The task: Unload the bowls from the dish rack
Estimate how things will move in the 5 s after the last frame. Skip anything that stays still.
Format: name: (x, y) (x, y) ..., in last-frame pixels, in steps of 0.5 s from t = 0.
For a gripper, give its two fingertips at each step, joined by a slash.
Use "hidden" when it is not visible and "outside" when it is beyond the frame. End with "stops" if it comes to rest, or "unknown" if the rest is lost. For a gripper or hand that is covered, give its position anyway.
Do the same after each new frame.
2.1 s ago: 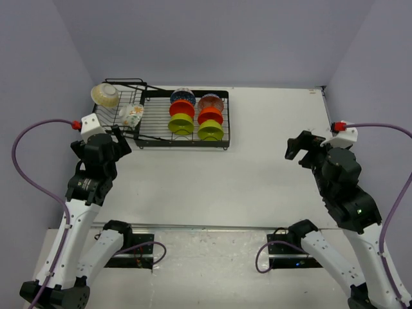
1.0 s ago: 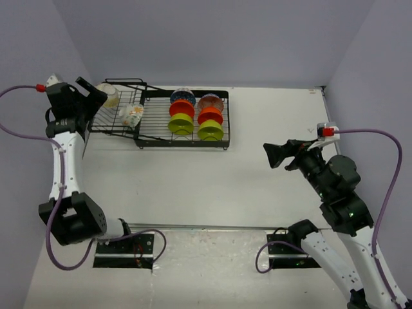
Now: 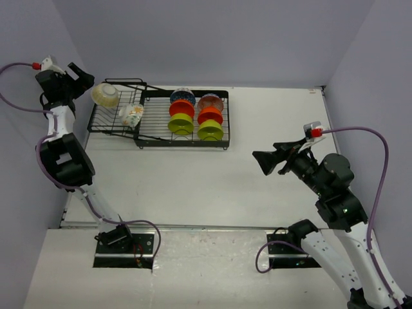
yellow dotted bowl with sun pattern: (105, 95) (105, 95) (106, 95) (106, 95) (106, 95) (108, 94) (111, 94) (117, 93) (121, 93) stops
robot's left gripper: (78, 88)/(94, 78) (87, 98)/(103, 88) (92, 95)/(107, 85) (96, 94)/(108, 87) (98, 94)/(108, 88) (100, 92)/(111, 86) (103, 90)/(114, 85) (110, 89)/(121, 84) (114, 89)/(125, 85) (117, 86)/(128, 81) (124, 83)/(128, 82)

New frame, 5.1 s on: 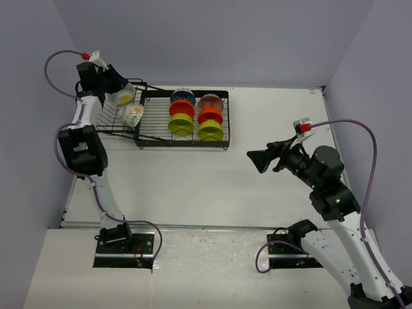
yellow dotted bowl with sun pattern: (121, 94) (123, 95) (122, 96) (122, 98) (122, 100) (122, 99) (122, 98) (122, 97) (122, 96) (126, 89) (154, 77)
robot's left gripper: (124, 83)/(128, 81) (131, 81)/(141, 80) (133, 90)/(142, 89) (126, 91)/(135, 88) (128, 94)/(135, 92) (131, 94)/(133, 93) (133, 92)/(133, 92) (133, 90)/(133, 90) (129, 87)/(129, 87) (130, 79)/(130, 79) (163, 65)/(163, 65)

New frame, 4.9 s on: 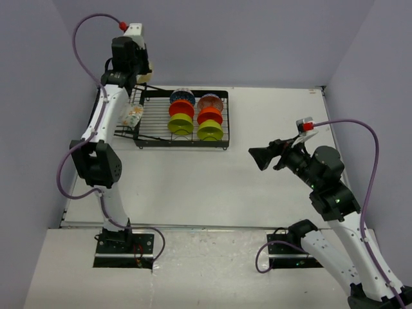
yellow dotted bowl with sun pattern: (141, 71) (206, 112) (250, 214) (257, 251) (264, 247) (264, 247) (263, 246) (262, 244) (234, 202) (194, 170) (184, 167)
robot's left gripper: (149, 62)/(149, 62) (211, 99)/(211, 99) (220, 145)/(220, 145) (175, 129)/(198, 132) (153, 134)/(177, 134) (228, 194)/(246, 208) (250, 221)/(263, 235) (255, 234)/(255, 234) (223, 170)/(223, 170) (179, 166)/(179, 166) (172, 167)/(172, 167)
robot's right gripper: (250, 148)/(269, 142) (259, 107)/(281, 109) (252, 139)/(272, 141) (258, 143)/(279, 145) (245, 163)/(265, 160) (286, 149)/(311, 155) (298, 150)/(324, 156) (296, 154)/(322, 160) (286, 157)/(311, 164) (274, 153)/(298, 158) (262, 154)/(286, 155)

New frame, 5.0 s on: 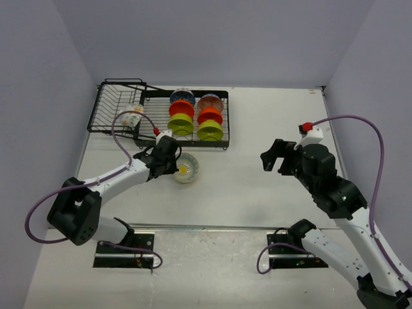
robot's left gripper: (172, 168)/(172, 168) (166, 166)/(186, 164) (146, 134)/(170, 128) (93, 108)/(112, 92) (103, 104)/(124, 93) (115, 109)/(140, 101) (71, 119)/(97, 102) (90, 119)/(116, 106) (90, 119)/(116, 107) (91, 118)/(118, 107) (96, 117)/(123, 107)
robot's right gripper: (262, 154)/(286, 155) (260, 151)/(284, 152) (262, 142)/(286, 143) (262, 133)/(286, 134) (243, 138)/(264, 136) (198, 117)/(210, 119) (146, 106)/(157, 113) (144, 107)/(153, 114) (139, 110)/(146, 118) (138, 109)/(143, 116) (136, 112)/(141, 118)

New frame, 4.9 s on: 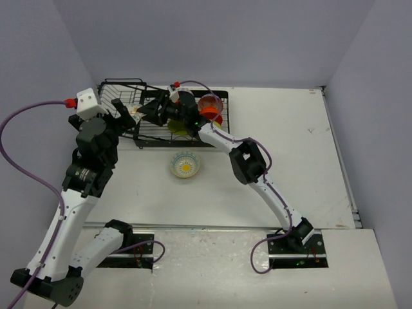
white bowl with orange flowers: (131, 115) (131, 115) (131, 115) (131, 115) (131, 114) (130, 114) (128, 113) (127, 113) (127, 111) (148, 116) (189, 131)
robot's left gripper: (97, 117)/(124, 107) (95, 117)/(122, 107) (96, 117)/(124, 107) (95, 117)/(123, 107) (97, 118)/(124, 108) (98, 119)/(126, 109) (98, 119)/(126, 110) (96, 120)/(124, 111) (97, 121)/(125, 111) (95, 122)/(123, 112) (89, 124)/(118, 113)
robot's right gripper: (137, 112)/(142, 119) (135, 113)/(139, 119) (136, 111)/(140, 117) (137, 111)/(140, 116) (136, 111)/(139, 115) (136, 110)/(138, 113) (133, 112)/(133, 112) (131, 112)/(131, 112) (133, 112)/(133, 112) (135, 102)/(135, 102) (139, 94)/(139, 94)

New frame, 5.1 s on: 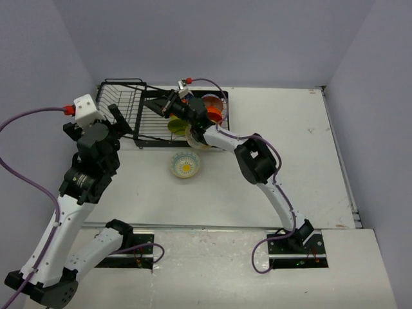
white bowl with orange flowers: (200, 136) (185, 163) stops
robot's left gripper: (88, 125)/(116, 113) (86, 134)/(113, 121) (127, 137)/(152, 134) (132, 160)/(154, 156) (123, 177)/(146, 170) (118, 167)/(142, 162) (120, 162)/(144, 157) (111, 156)/(136, 150) (123, 117)/(150, 114) (156, 96)/(176, 109) (171, 108)/(184, 123)
robot's right gripper: (144, 103)/(144, 103) (200, 87)/(207, 87) (238, 136)/(253, 135) (260, 165)/(281, 166) (296, 174)/(313, 182) (300, 172)/(315, 183) (294, 168)/(309, 180) (295, 160)/(312, 169) (280, 143)/(302, 151) (278, 138)/(301, 144) (277, 140)/(301, 144)

